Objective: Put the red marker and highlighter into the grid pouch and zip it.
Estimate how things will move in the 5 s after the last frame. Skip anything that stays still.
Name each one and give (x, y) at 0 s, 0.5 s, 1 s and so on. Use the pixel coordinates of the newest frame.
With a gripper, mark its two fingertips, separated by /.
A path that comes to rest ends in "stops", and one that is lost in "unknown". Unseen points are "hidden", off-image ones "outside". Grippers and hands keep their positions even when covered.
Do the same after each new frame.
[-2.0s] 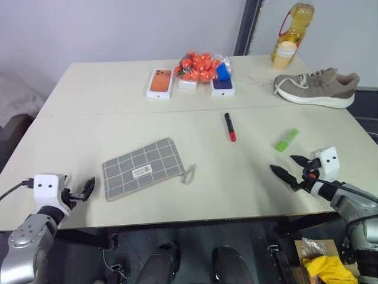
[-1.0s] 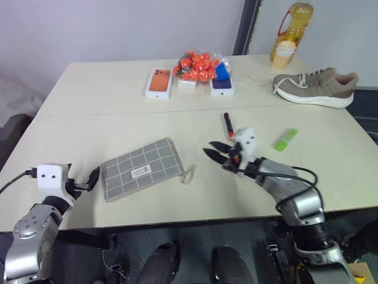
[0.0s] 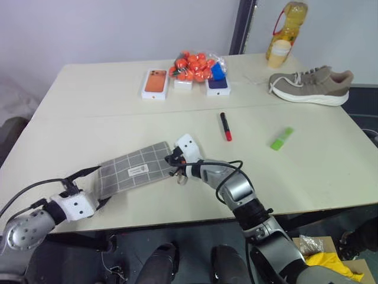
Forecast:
gray grid zipper pouch: (138, 169) (139, 165) (154, 149) (162, 141) (164, 140) (168, 140) (175, 140) (159, 134) (161, 133) (166, 131) (168, 130)
black marker with red cap: (227, 127) (227, 127) (227, 127) (227, 127) (227, 127) (227, 127) (227, 127) (227, 127) (226, 125) (213, 132) (210, 135)
left gripper: (101, 166)/(112, 196) (127, 168)/(125, 181) (139, 155)/(138, 162) (149, 149)/(150, 155) (151, 148)/(152, 154) (154, 149)/(155, 154) (157, 150)/(159, 154) (144, 143)/(148, 147) (146, 143)/(151, 146) (150, 140)/(153, 144) (153, 141)/(156, 144)
right gripper: (164, 159)/(168, 156) (169, 156)/(173, 154) (198, 133)/(212, 124) (193, 141)/(207, 133) (193, 141)/(200, 137) (182, 146)/(185, 144) (156, 163)/(158, 159) (218, 137)/(226, 126) (224, 130)/(229, 125) (216, 138)/(220, 133) (213, 141)/(216, 134)

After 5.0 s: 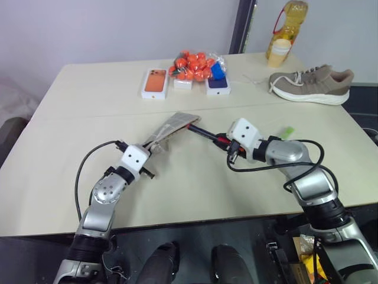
gray grid zipper pouch: (168, 130) (172, 138) (177, 147) (185, 141) (189, 137) (186, 137) (181, 136) (185, 138) (190, 140) (193, 145) (197, 122)
black marker with red cap: (210, 135) (202, 143) (193, 151) (197, 144) (199, 140) (196, 140) (191, 139) (195, 140) (199, 141) hidden (209, 118)
green highlighter: (283, 138) (283, 138) (283, 138) (283, 138) (281, 137) (266, 131) (224, 139) (220, 142) (216, 144) (206, 149) (203, 118)
left gripper: (153, 141)/(156, 144) (159, 147)/(162, 151) (167, 153)/(168, 157) (171, 148)/(173, 152) (174, 144)/(175, 149) (171, 144)/(173, 148) (167, 141)/(168, 146) (170, 143)/(172, 147) (175, 146)/(176, 150) (182, 149)/(182, 154) (180, 128)/(183, 131)
right gripper: (213, 141)/(216, 134) (203, 147)/(208, 136) (192, 153)/(200, 138) (239, 143)/(253, 129) (272, 137)/(285, 129) (261, 135)/(271, 130) (229, 147)/(234, 137) (226, 150)/(230, 140) (223, 151)/(226, 140) (204, 153)/(206, 140) (211, 149)/(223, 125)

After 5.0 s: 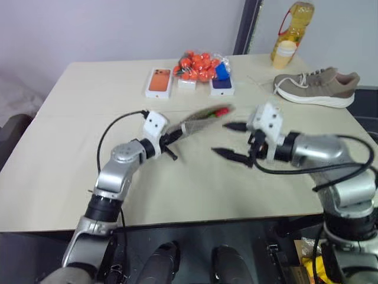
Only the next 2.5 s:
gray grid zipper pouch: (197, 122) (202, 123) (207, 124) (200, 125) (193, 127) (188, 131)
left gripper: (180, 128)/(183, 131) (187, 129)/(190, 132) (192, 130)/(196, 133) (184, 131)/(188, 133) (177, 132)/(180, 133) (171, 136)/(174, 137)
right gripper: (211, 149)/(223, 125) (203, 139)/(210, 127) (196, 130)/(199, 127) (216, 124)/(218, 122) (236, 119)/(238, 116) (246, 120)/(247, 117)

